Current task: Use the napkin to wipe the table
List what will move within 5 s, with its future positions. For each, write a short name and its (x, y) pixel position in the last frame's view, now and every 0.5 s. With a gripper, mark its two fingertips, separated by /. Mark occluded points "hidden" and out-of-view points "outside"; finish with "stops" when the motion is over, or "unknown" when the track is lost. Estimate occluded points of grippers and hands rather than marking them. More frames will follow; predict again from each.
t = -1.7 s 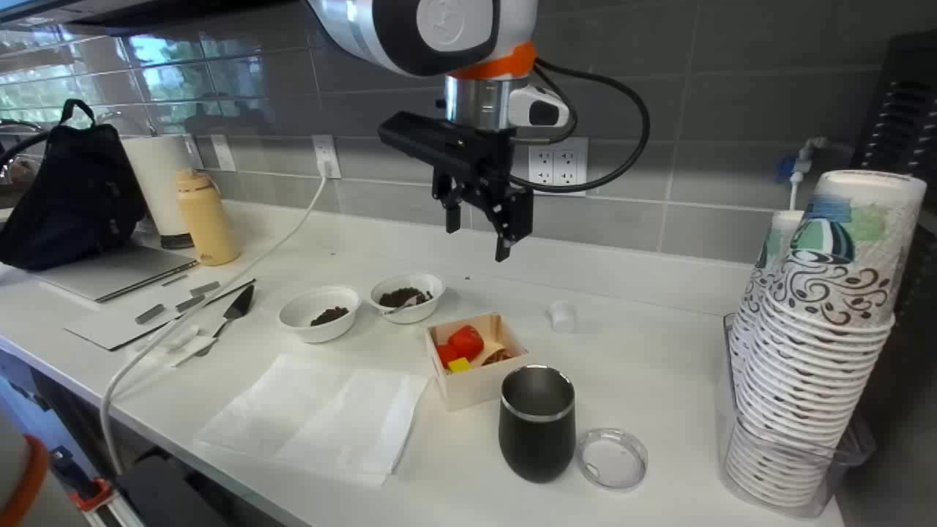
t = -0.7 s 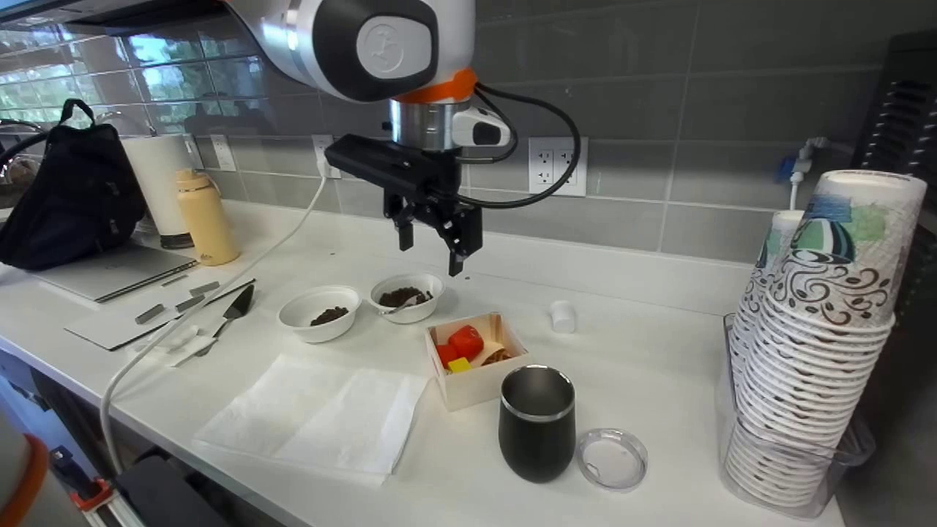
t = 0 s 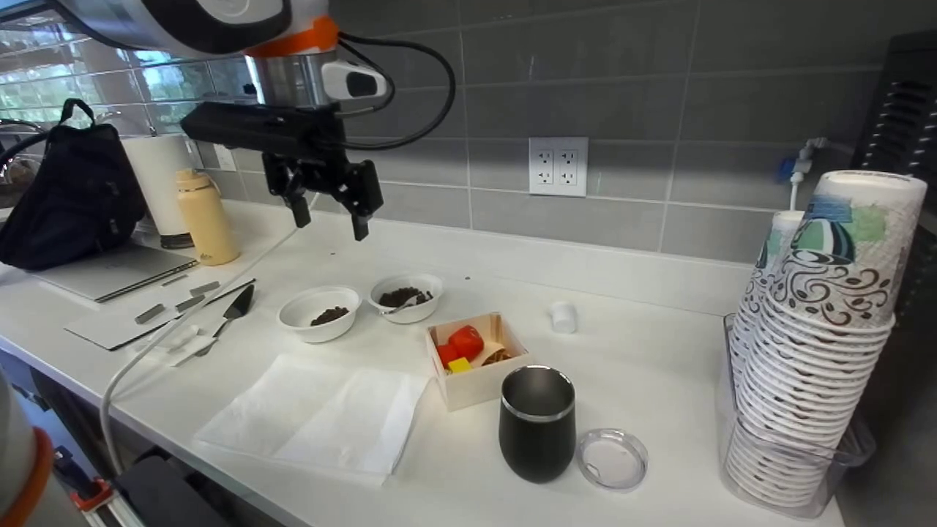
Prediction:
white paper napkin: (316, 416) (316, 416) (316, 416) (316, 416) (327, 414) (348, 412) (308, 395) (291, 395) (325, 397) (376, 394) (365, 394)
gripper: (362, 238)/(308, 227) (330, 256)/(276, 249) (326, 318)/(278, 310) (351, 357)/(311, 344) (378, 405)/(341, 388) (391, 409)/(374, 400) (340, 384)/(340, 384) (315, 386)/(315, 386) (350, 401)/(350, 401) (406, 385)/(406, 385) (392, 383)/(392, 383)

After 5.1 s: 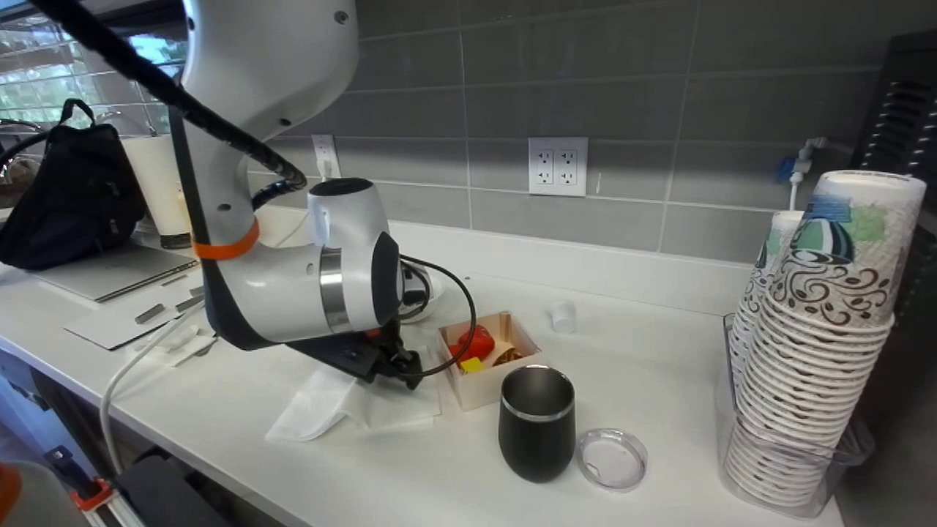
white paper napkin: (363, 394) (326, 402) (329, 407) (358, 416) (313, 413) (255, 423) (250, 437) (295, 442) (290, 432) (285, 470) (336, 481)
gripper: (388, 382)/(388, 382) (350, 390)/(350, 390) (356, 400)/(356, 400) (400, 404)/(400, 404) (353, 398)/(353, 398) (270, 392)/(270, 392) (266, 417)/(266, 417) (354, 414)/(354, 414) (333, 386)/(333, 386) (311, 453)/(311, 453) (371, 467)/(371, 467)

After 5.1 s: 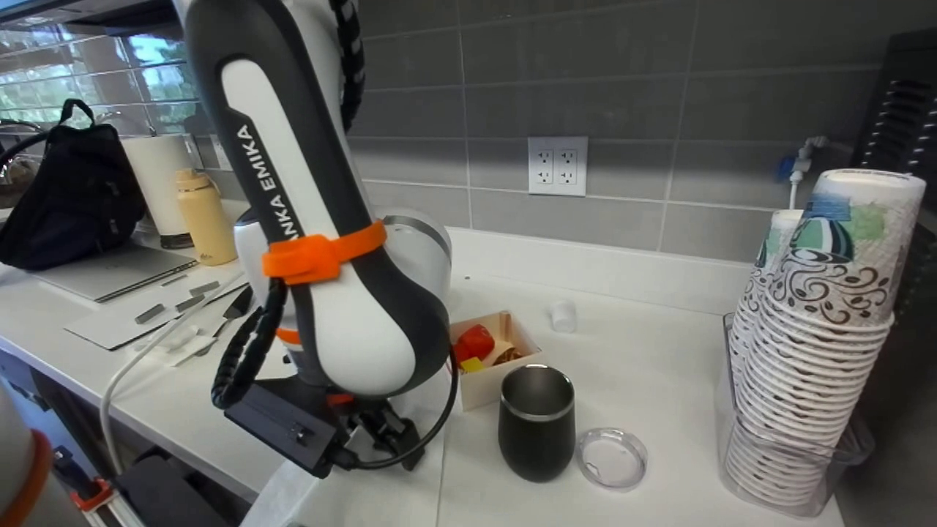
white paper napkin: (353, 480) (326, 460) (300, 441) (320, 416) (334, 389) (305, 393) (300, 422) (289, 426) (278, 429) (294, 428) (323, 412)
gripper: (383, 457)/(383, 457) (373, 408)/(373, 408) (330, 411)/(330, 411) (359, 414)/(359, 414) (359, 366)/(359, 366) (326, 375)/(326, 375) (344, 406)/(344, 406) (338, 379)/(338, 379) (277, 394)/(277, 394) (330, 413)/(330, 413) (351, 383)/(351, 383)

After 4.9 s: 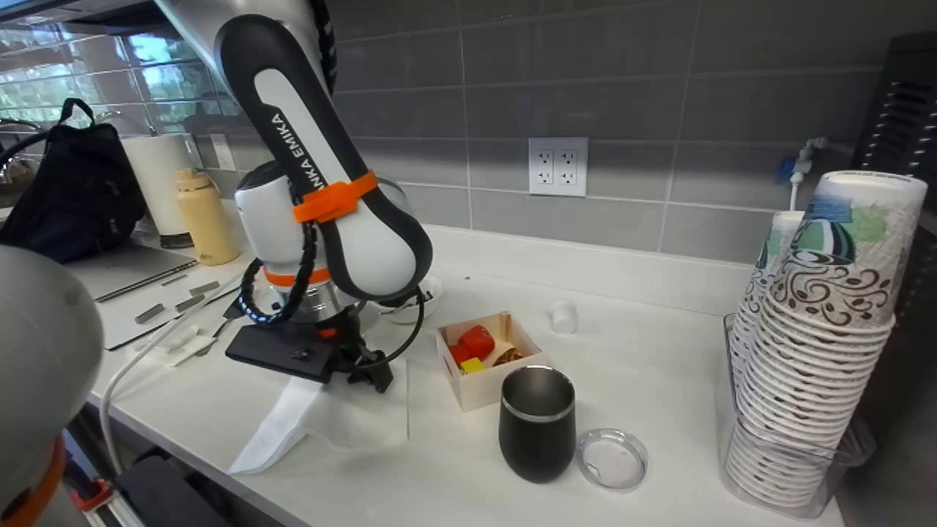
white paper napkin: (329, 410) (305, 419) (328, 444) (355, 446) (338, 415) (319, 394) (318, 390) (316, 388) (288, 415) (316, 438) (322, 411)
gripper: (355, 392)/(355, 392) (324, 388)/(324, 388) (356, 428)/(356, 428) (397, 430)/(397, 430) (369, 390)/(369, 390) (333, 382)/(333, 382) (343, 389)/(343, 389) (345, 374)/(345, 374) (310, 399)/(310, 399) (349, 424)/(349, 424) (347, 390)/(347, 390)

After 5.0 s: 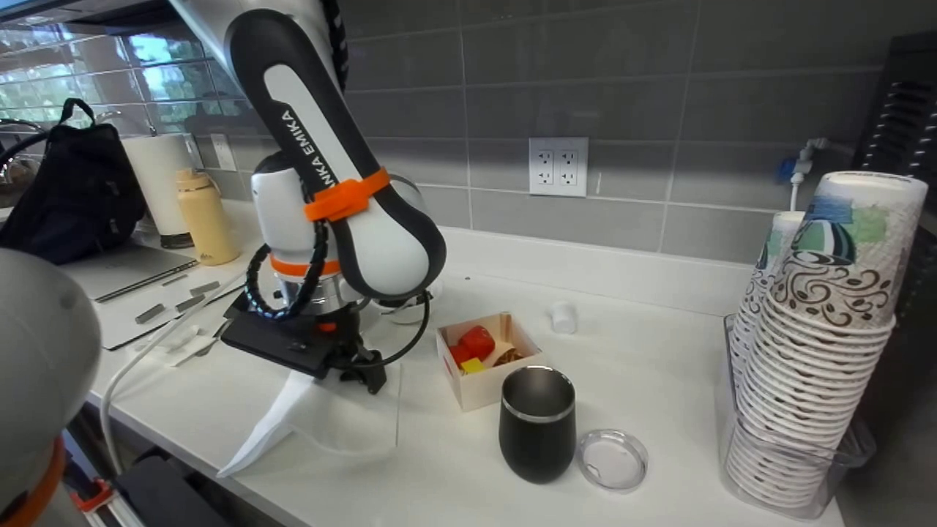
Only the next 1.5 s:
white paper napkin: (322, 411) (317, 393) stops
gripper: (347, 390)/(347, 390) (340, 367)/(339, 367) (357, 359)/(329, 348) (367, 326)/(318, 314)

